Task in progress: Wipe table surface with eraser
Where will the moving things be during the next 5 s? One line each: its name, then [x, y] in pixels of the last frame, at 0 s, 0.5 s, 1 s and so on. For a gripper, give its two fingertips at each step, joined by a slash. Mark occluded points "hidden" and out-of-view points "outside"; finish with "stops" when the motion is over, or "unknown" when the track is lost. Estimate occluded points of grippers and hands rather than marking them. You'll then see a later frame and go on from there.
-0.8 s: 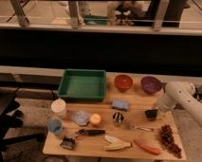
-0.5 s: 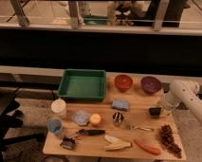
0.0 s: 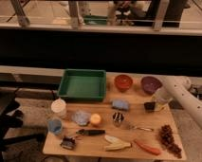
black eraser: [153, 106] [146, 107] [152, 112] [156, 113] [154, 107] [148, 105] [150, 110] [156, 112] [153, 109] [148, 107] [149, 107]
robot's right gripper: [153, 104]/[152, 103] [145, 105]/[145, 103] [149, 113]/[148, 111] [157, 111]/[156, 109] [154, 104]/[153, 102] [145, 102]/[145, 100] [149, 109]/[148, 108] [158, 110]/[158, 109] [158, 107]/[157, 105] [146, 105]/[145, 103] [149, 103]/[148, 102]

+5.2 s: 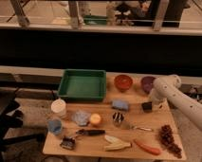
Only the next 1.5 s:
robot's right gripper: [151, 103]/[150, 102] [149, 108]/[147, 102] [152, 113]/[144, 98] [152, 114]/[143, 98]

